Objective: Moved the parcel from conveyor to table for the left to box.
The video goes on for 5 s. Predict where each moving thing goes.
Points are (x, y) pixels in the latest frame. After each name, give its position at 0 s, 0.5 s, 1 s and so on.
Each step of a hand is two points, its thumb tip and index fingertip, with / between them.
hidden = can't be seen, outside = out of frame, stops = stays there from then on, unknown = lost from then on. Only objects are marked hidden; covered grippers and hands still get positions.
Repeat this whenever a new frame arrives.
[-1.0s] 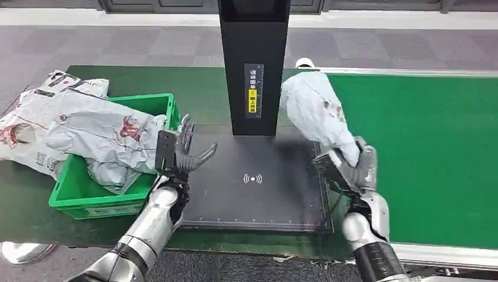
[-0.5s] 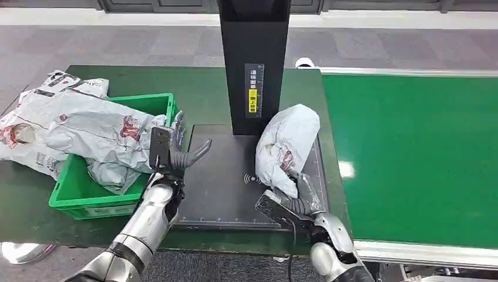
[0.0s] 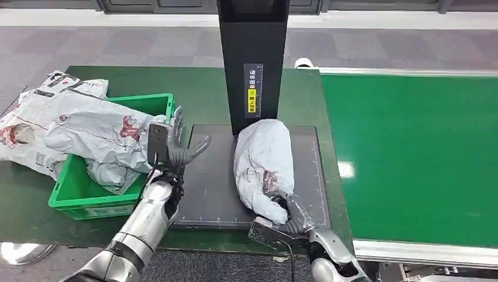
white plastic parcel with red print: (265, 168) (266, 179) (266, 186) (260, 180) (255, 173) (230, 152) (140, 88) (109, 94) (112, 110) (117, 117) (119, 115)
left robot hand: (209, 137)/(180, 107) (229, 152)/(204, 114) (245, 163)/(225, 121) (247, 163)/(227, 132) (249, 162)/(230, 143) (228, 145)/(208, 135) (126, 83)/(103, 71) (96, 97)/(76, 81) (118, 122)/(103, 107) (139, 140)/(129, 129) (129, 127)/(110, 117)
right robot hand: (271, 217)/(275, 195) (303, 192)/(333, 162) (329, 171)/(380, 136) (331, 172)/(384, 138) (333, 173)/(387, 141) (336, 173)/(392, 143) (342, 172)/(401, 144) (344, 167)/(403, 140) (343, 165)/(399, 136) (343, 164)/(398, 134) (346, 166)/(402, 136)

